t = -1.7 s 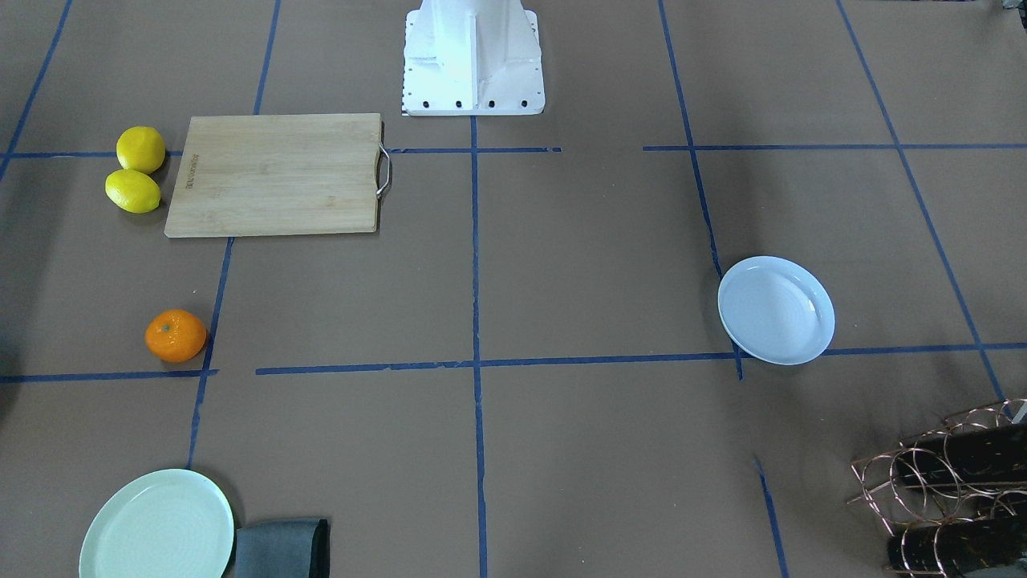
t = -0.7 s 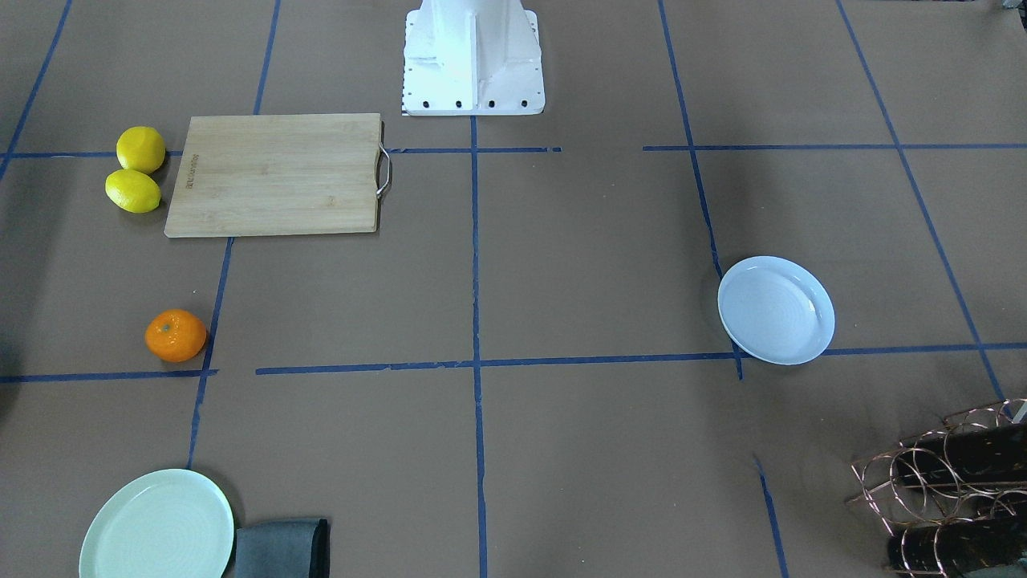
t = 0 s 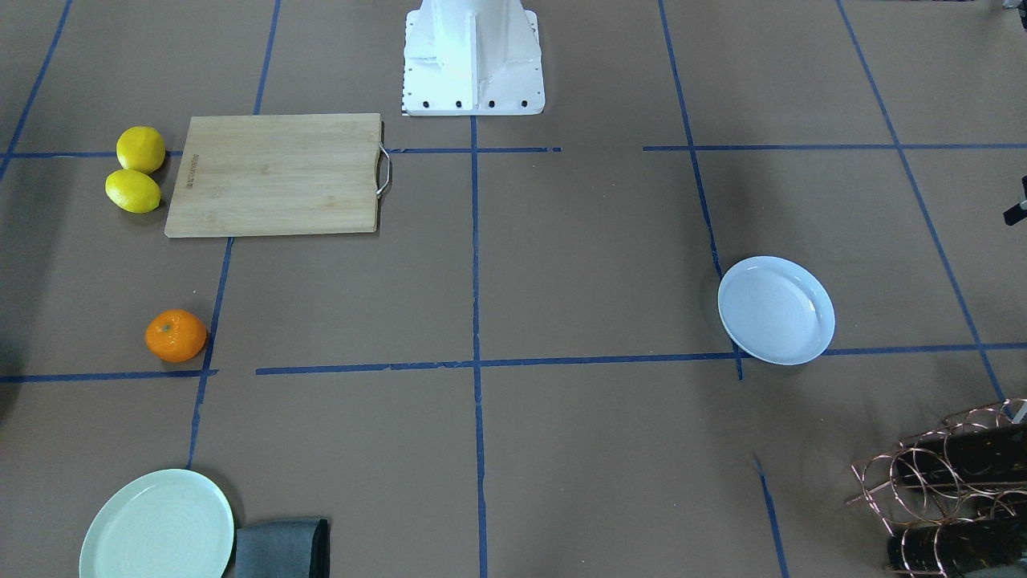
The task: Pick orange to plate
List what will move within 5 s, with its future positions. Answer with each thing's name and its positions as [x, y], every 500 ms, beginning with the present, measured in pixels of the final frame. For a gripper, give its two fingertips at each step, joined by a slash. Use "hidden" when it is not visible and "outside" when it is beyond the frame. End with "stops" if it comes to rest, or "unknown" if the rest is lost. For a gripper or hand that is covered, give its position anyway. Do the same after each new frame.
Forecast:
pale blue plate: [775, 310] [775, 310] [775, 310] [775, 310] [775, 310] [775, 310] [778, 304] [737, 306] [657, 318] [546, 315] [493, 306]
robot's left gripper: outside/[1001, 224] [964, 271]/[913, 254] [909, 293]/[857, 288] [862, 303]/[815, 302] [838, 312]/[808, 313] [828, 314]/[814, 314] [819, 308]/[818, 308] [844, 293]/[843, 292] [729, 309]/[728, 309] [586, 296]/[585, 297] [544, 295]/[543, 296]
robot's right gripper: outside outside outside outside outside outside outside outside outside outside [29, 281]/outside

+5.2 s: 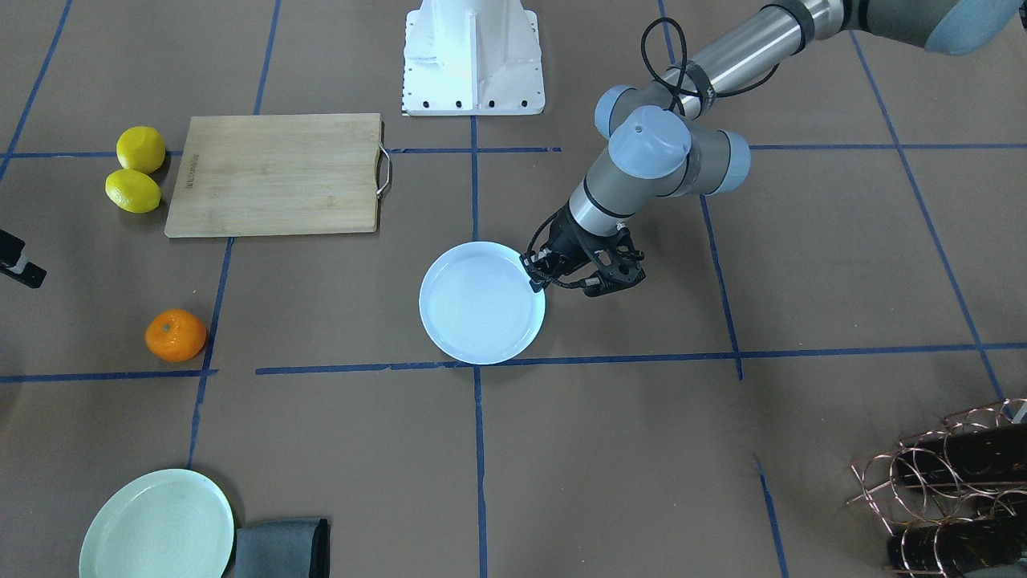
orange: [177, 336] [177, 336] [177, 336] [177, 336] [177, 336] [177, 336] [177, 336] [177, 336] [177, 336] [200, 327] [241, 312]
robot's left gripper: [535, 289]/[534, 290] [530, 281]/[522, 283] [565, 268]/[522, 272] [602, 278]/[556, 281] [667, 297]/[621, 303] [749, 307]/[697, 307] [776, 310]/[723, 310] [778, 311]/[726, 312] [780, 310]/[727, 310] [798, 312]/[743, 312] [887, 318]/[820, 314]
robot's right gripper: [38, 282]/outside [49, 283]/outside [63, 288]/[0, 294] [125, 301]/[60, 304] [167, 314]/[101, 317] [190, 322]/[125, 325] [202, 326]/[138, 329] [207, 336]/[144, 338] [207, 340]/[144, 342] [203, 341]/[151, 343] [238, 320]/[185, 325]

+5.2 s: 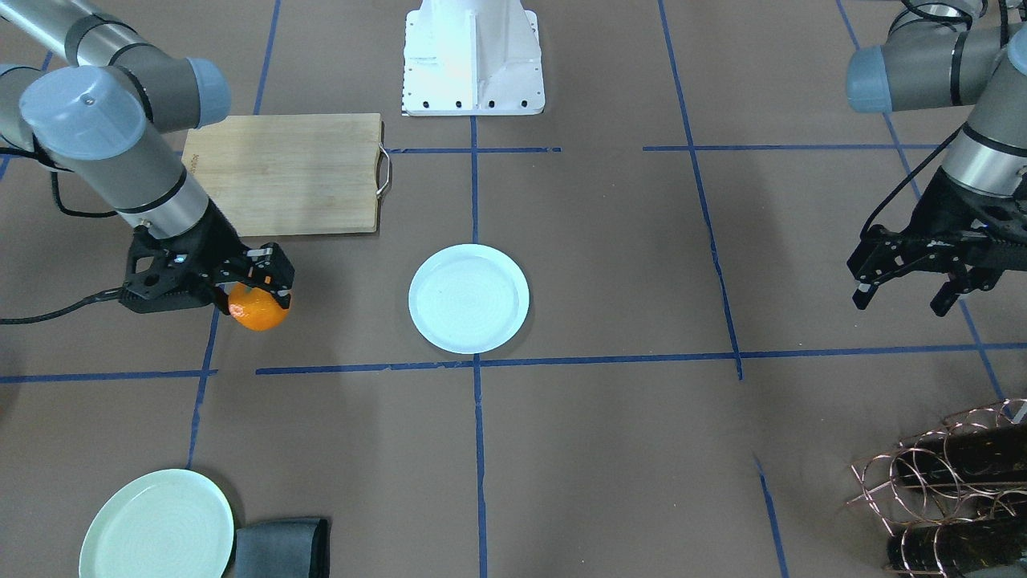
orange: [258, 305] [341, 300] [423, 296] [465, 303] [470, 309] stops
robot's left gripper: [930, 314]/[858, 307] outside/[980, 289] outside outside outside outside outside outside outside outside outside
robot's right gripper: [282, 307]/[230, 312] [399, 290]/[350, 296] [465, 303]/[417, 309] [491, 304]/[445, 310] [493, 303]/[441, 309] [482, 297]/[420, 302] [306, 282]/[225, 291] [15, 275]/outside outside outside outside

